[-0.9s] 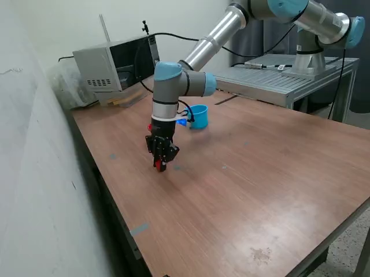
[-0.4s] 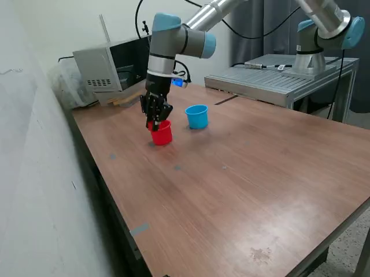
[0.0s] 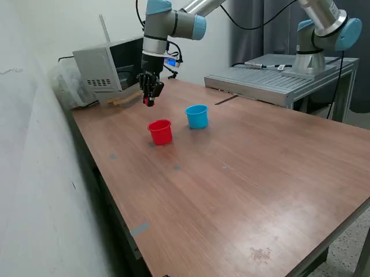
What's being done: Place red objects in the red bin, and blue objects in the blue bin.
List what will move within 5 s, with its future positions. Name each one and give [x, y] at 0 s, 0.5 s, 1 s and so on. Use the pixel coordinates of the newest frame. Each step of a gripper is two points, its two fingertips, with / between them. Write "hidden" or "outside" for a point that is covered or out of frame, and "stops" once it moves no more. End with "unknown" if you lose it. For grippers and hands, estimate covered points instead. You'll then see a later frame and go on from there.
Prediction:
small red block: [148, 102] [153, 104] [160, 109] [162, 111] [163, 113] hidden hidden hidden hidden hidden hidden
gripper: [148, 104]/[148, 104] [154, 107]/[154, 107] [160, 112]/[160, 112] [163, 115]/[163, 115] [163, 117]/[163, 117] [158, 111]/[170, 117] [175, 86]/[189, 91] [219, 34]/[237, 37] [252, 6]/[275, 7] [266, 4]/[291, 4] [267, 4]/[292, 4]

